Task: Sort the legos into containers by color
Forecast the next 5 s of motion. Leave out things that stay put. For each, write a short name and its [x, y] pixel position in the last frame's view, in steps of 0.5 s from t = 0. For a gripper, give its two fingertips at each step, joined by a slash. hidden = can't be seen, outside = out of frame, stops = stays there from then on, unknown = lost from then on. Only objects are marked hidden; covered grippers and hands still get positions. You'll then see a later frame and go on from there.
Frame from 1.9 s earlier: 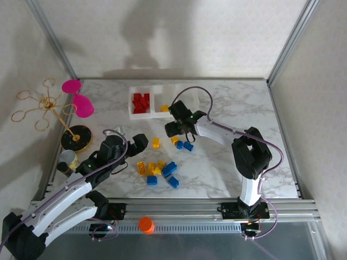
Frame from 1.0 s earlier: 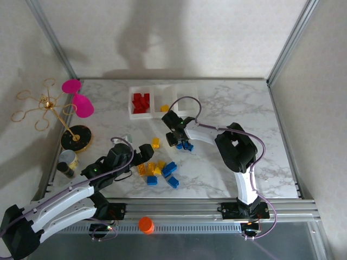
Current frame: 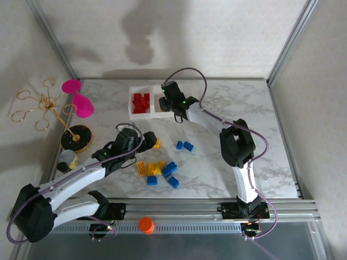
small yellow lego brick: [156, 143] [156, 143] [156, 143] hidden hidden hidden hidden hidden hidden [160, 100] [160, 100]
robot's left gripper: [136, 142]/[152, 136] [134, 137]/[150, 129] [131, 140]/[146, 132] [127, 152]/[141, 144] [125, 156]/[139, 147] [124, 158]/[138, 148] [125, 158]/[139, 148] [128, 153]/[142, 143] [133, 141]/[147, 132] [133, 139]/[147, 130] [122, 146]/[137, 136]
robot's right gripper: [163, 103]/[169, 101] [157, 97]/[167, 95] [160, 108]/[171, 105] [160, 137]/[173, 135] [150, 142]/[163, 141] [151, 143]/[159, 142] [153, 140]/[159, 139] [160, 121]/[166, 121] [160, 95]/[166, 95] [158, 98]/[169, 96] [153, 129]/[165, 125]

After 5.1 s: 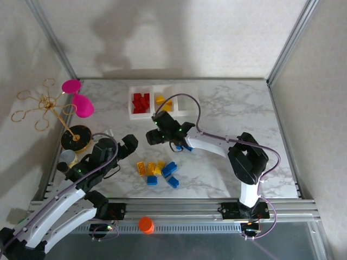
long yellow lego brick: [142, 168] [142, 168] [142, 168] [142, 168] [141, 168] [157, 127] [159, 113] [161, 105] stops
robot's left gripper: [119, 148]/[133, 138] [108, 155]/[122, 143] [104, 158]/[118, 145] [104, 158]/[118, 145] [104, 158]/[118, 145] [113, 151]/[127, 138] [122, 143]/[137, 132] [126, 143]/[141, 133] [132, 159]/[147, 154] [137, 165]/[150, 161] [142, 167]/[153, 164]
robot's right gripper: [150, 137]/[162, 133] [138, 162]/[150, 157] [135, 167]/[145, 162] [137, 165]/[143, 162] [137, 161]/[142, 159] [154, 122]/[160, 122] [160, 94]/[167, 94] [161, 96]/[172, 94] [171, 125]/[185, 124] [171, 145]/[187, 143] [172, 145]/[188, 144]

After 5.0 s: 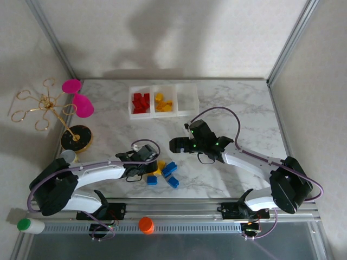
long yellow lego brick: [151, 169] [151, 169] [151, 169] [151, 169] [155, 150] [158, 134] [161, 118] [165, 102] [165, 99] stops
robot's left gripper: [142, 167]/[153, 164] [147, 166]/[156, 164] [144, 166]/[152, 165] [146, 166]/[152, 166] [149, 150]/[154, 149] [157, 103]/[162, 102] [159, 96]/[169, 93] [158, 120]/[170, 119] [154, 152]/[168, 152] [156, 157]/[169, 158] [152, 159]/[166, 160]
robot's right gripper: [172, 145]/[188, 144] [172, 146]/[188, 145] [172, 146]/[188, 145] [171, 146]/[188, 145] [176, 139]/[193, 139] [191, 123]/[208, 126] [192, 121]/[208, 125] [188, 129]/[204, 132] [187, 148]/[203, 149] stops

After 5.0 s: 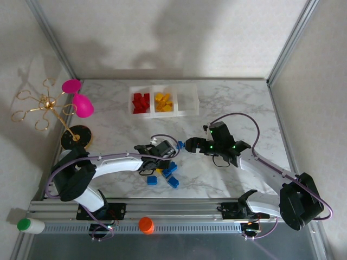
yellow lego brick: [162, 167] hidden hidden [159, 166] [157, 166] [154, 164] hidden hidden hidden hidden hidden
blue lego brick: [171, 167] [177, 172] [173, 170] stops
blue lego brick: [166, 172] [165, 173] [163, 173] [162, 173] [162, 173] [162, 173] [161, 175] stops
robot's left gripper: [152, 159]/[166, 160] [156, 164]/[171, 167] [155, 164]/[168, 166] [151, 158]/[165, 160] [152, 160]/[165, 164] [144, 157]/[156, 159] [143, 158]/[157, 161] [144, 162]/[153, 163] [149, 150]/[155, 151] [164, 107]/[170, 106] [160, 95]/[172, 93]
robot's right gripper: [187, 146]/[203, 148] [187, 146]/[203, 148] [187, 146]/[203, 148] [187, 145]/[202, 148] [187, 145]/[202, 148] [187, 145]/[202, 148] [186, 145]/[202, 148] [186, 145]/[202, 148] [188, 142]/[203, 145] [194, 125]/[209, 130] [193, 128]/[209, 131]

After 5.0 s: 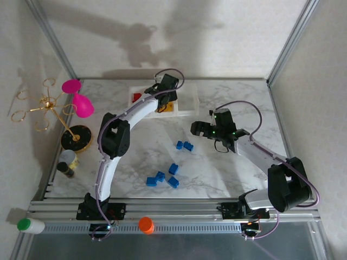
blue lego brick: [188, 146] [188, 146] hidden hidden hidden hidden hidden hidden [190, 98] stops
robot's left gripper: [160, 95]/[172, 93] [152, 121]/[167, 118] [143, 142]/[160, 136] [139, 144]/[156, 137] [140, 141]/[157, 134] [144, 129]/[161, 121] [144, 128]/[161, 120] [138, 144]/[155, 138] [134, 149]/[151, 143] stops
robot's right gripper: [193, 128]/[209, 131] [188, 143]/[203, 142] [189, 151]/[201, 148] [189, 147]/[196, 145] [189, 136]/[193, 135] [186, 99]/[191, 99] [185, 97]/[196, 96] [179, 127]/[193, 127] [174, 139]/[187, 140] [176, 144]/[183, 144] [177, 135]/[182, 135]

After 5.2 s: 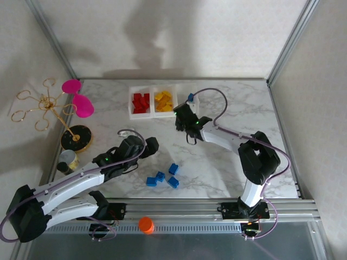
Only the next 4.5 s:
robot's left gripper: [137, 147]/[154, 141] [146, 136]/[163, 129] [144, 136]/[161, 129] [135, 147]/[151, 140] [131, 154]/[147, 147] [130, 155]/[146, 147] [131, 155]/[147, 147] [137, 146]/[153, 138] [141, 137]/[157, 130] [135, 140]/[151, 132]
robot's right gripper: [181, 122]/[186, 122] [184, 95]/[191, 96] [180, 103]/[192, 104] [169, 143]/[185, 141] [165, 163]/[180, 164] [169, 167]/[178, 168] [171, 162]/[177, 162] [183, 113]/[189, 114] [183, 93]/[192, 93] [175, 113]/[189, 112]

